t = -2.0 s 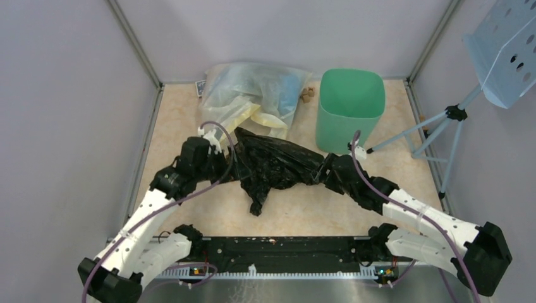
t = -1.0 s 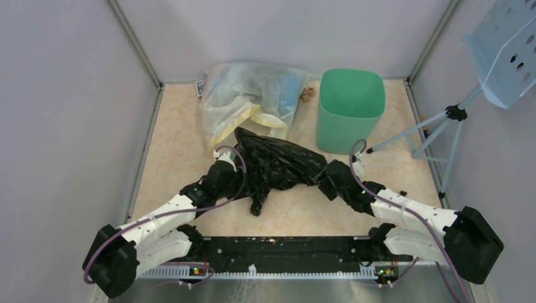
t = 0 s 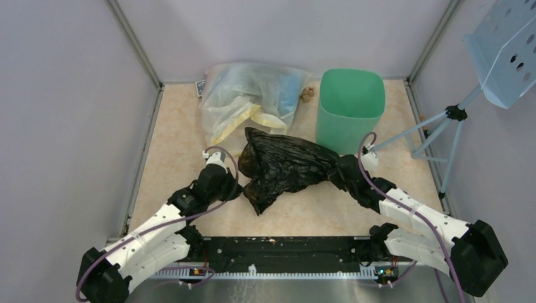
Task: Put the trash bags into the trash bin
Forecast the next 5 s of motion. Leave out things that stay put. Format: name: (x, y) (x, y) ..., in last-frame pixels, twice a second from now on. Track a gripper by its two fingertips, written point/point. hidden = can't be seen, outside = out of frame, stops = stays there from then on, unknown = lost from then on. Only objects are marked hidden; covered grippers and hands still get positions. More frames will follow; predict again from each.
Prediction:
robot's left gripper: (242, 188)/(242, 188) (243, 196)/(259, 193) (253, 203)/(262, 200) (252, 191)/(252, 191) (240, 186)/(240, 186) (249, 182)/(249, 182) (240, 167)/(240, 167) (237, 171)/(237, 171) (232, 174)/(232, 174) (232, 186)/(232, 186) (234, 189)/(234, 189)
robot's right gripper: (330, 172)/(330, 172) (329, 172)/(329, 172) (328, 172)/(329, 172) (330, 172)/(331, 172) (337, 165)/(337, 165) (334, 166)/(334, 166) (334, 168)/(334, 168) (325, 170)/(335, 172) (322, 179)/(332, 182) (325, 181)/(326, 181) (328, 177)/(342, 183)

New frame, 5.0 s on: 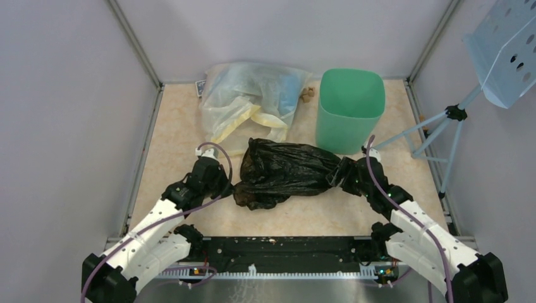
black trash bag: (281, 172) (284, 172) (288, 172) (296, 176) (304, 175) (311, 148) (321, 116) stops
robot's left gripper: (234, 189)/(234, 189) (230, 191)/(230, 191) (246, 189)/(246, 189) (275, 218)/(275, 218) (269, 199)/(284, 210) (241, 186)/(255, 186) (244, 181)/(258, 182) (252, 173)/(265, 172) (268, 157)/(284, 156) (283, 145)/(296, 146) (293, 140)/(303, 138)
robot's right gripper: (328, 176)/(343, 182) (340, 165)/(354, 175) (337, 167)/(350, 173) (340, 166)/(340, 166) (344, 150)/(344, 150) (343, 118)/(343, 118) (358, 76)/(358, 76) (357, 98)/(358, 98) (364, 77)/(380, 78) (380, 86)/(391, 88) (375, 98)/(381, 99)

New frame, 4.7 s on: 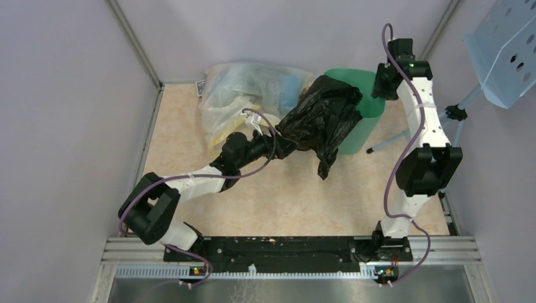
black trash bag: (322, 119) (318, 115) (308, 124) (288, 151) (277, 166) (278, 166) (279, 162) (279, 157) (280, 156) (281, 157) (290, 146)
green trash bin: (350, 110) (347, 110) (338, 117) (318, 134) (307, 145) stops
robot's left gripper: (287, 142)/(299, 143) (300, 132)/(304, 131) (293, 119)/(293, 119) (284, 124)/(284, 124) (278, 129)/(278, 129) (280, 124)/(280, 124) (283, 119)/(283, 119) (268, 114)/(280, 116) (231, 135)/(251, 144) (242, 156)/(252, 161) (264, 130)/(264, 130)
robot's right gripper: (375, 97)/(383, 98) (378, 99)/(378, 99) (371, 107)/(371, 107) (340, 128)/(342, 128) (338, 110)/(353, 108) (279, 145)/(290, 136) (281, 138)/(281, 137) (306, 117)/(306, 117) (302, 120)/(302, 120) (302, 120)/(302, 120) (345, 95)/(345, 95)

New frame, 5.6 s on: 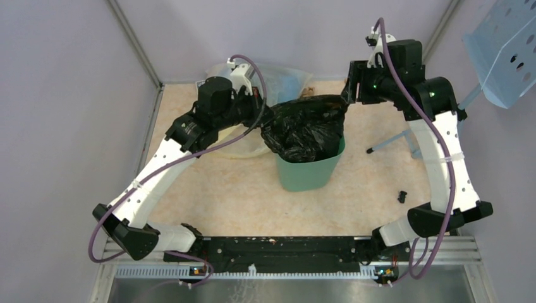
black trash bag: (305, 128) (304, 131) (304, 135) (305, 134) (307, 134) (309, 141) (307, 151) stops
robot's left gripper: (276, 114)/(276, 114) (282, 114)/(282, 114) (288, 118)/(288, 118) (290, 117)/(290, 117) (283, 116)/(283, 116) (273, 124)/(273, 124) (260, 140)/(260, 140) (249, 136)/(249, 136) (254, 127)/(254, 127) (256, 124)/(256, 124) (259, 122)/(259, 122)
robot's right gripper: (343, 94)/(360, 93) (299, 123)/(316, 118) (295, 117)/(320, 122) (309, 115)/(316, 118) (339, 134)/(339, 134) (356, 164)/(356, 164) (360, 179)/(360, 179) (364, 166)/(364, 166) (356, 143)/(371, 144) (322, 118)/(337, 111) (323, 115)/(325, 113)

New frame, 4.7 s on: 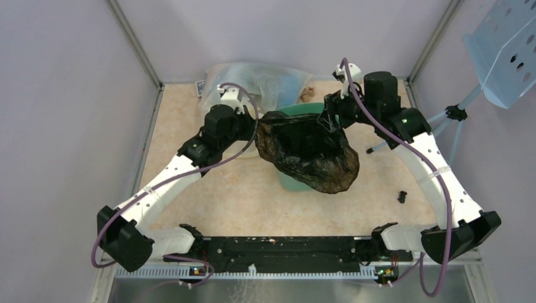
black trash bag: (307, 151) (307, 149) (308, 148) (308, 139) (308, 141) (308, 143) stops
robot's left gripper: (258, 123)/(258, 123) (259, 120)/(259, 120) (260, 120)/(260, 120) (265, 118)/(265, 118) (271, 122)/(271, 122) (269, 130)/(269, 130) (257, 133)/(260, 132) (248, 142)/(255, 139) (254, 139)/(262, 136) (261, 138)/(261, 138) (265, 140)/(265, 140)
robot's right gripper: (318, 119)/(331, 111) (317, 118)/(329, 109) (323, 117)/(323, 117) (332, 96)/(332, 96) (338, 102)/(339, 102) (338, 114)/(344, 115) (357, 122)/(369, 124) (350, 149)/(359, 153) (347, 155)/(351, 157) (346, 158)/(346, 158) (341, 173)/(341, 173)

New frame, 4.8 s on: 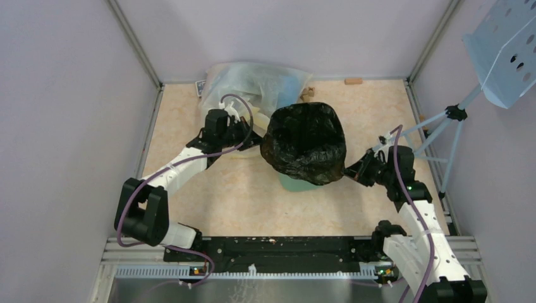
robot's left gripper: (264, 140)/(264, 140) (266, 143)/(266, 143) (263, 142)/(263, 142) (258, 142)/(260, 141) (257, 142)/(261, 141) (252, 162)/(262, 157) (267, 172)/(272, 166) (276, 174)/(279, 169) (280, 170)/(280, 170) (280, 174)/(280, 174) (279, 175)/(279, 175)
robot's right gripper: (342, 171)/(342, 171) (341, 172)/(341, 172) (345, 173)/(345, 173) (353, 158)/(359, 161) (348, 126)/(348, 126) (310, 146)/(310, 146) (305, 149)/(306, 149) (302, 144)/(303, 144) (301, 152)/(301, 152) (304, 161)/(304, 161) (305, 169)/(305, 169)

